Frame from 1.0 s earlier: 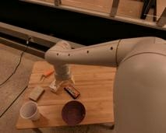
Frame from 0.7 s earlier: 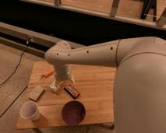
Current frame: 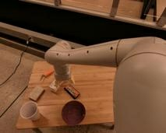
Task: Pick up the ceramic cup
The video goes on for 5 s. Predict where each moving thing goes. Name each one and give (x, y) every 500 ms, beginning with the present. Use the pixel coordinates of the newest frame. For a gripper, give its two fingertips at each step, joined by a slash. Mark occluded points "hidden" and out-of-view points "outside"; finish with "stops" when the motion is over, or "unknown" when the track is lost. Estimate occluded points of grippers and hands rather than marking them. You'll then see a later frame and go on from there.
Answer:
robot's right gripper: (57, 88)/(74, 86) (57, 88)/(74, 86) (57, 88)/(74, 86) (57, 88)/(73, 86) (47, 91)/(63, 86) (34, 101)/(51, 91) (32, 107)/(48, 95) (33, 110)/(47, 96) (33, 113)/(45, 98) (32, 113)/(44, 99) (36, 109)/(41, 102)

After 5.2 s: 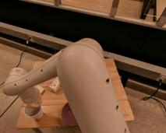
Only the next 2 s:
white cup: (34, 111) (36, 110) (32, 102) (37, 90) (40, 83)
robot's right gripper: (38, 106)/(40, 104) (38, 104)/(38, 103) (36, 98)/(37, 97) (43, 85)/(44, 84) (48, 79)/(49, 79)

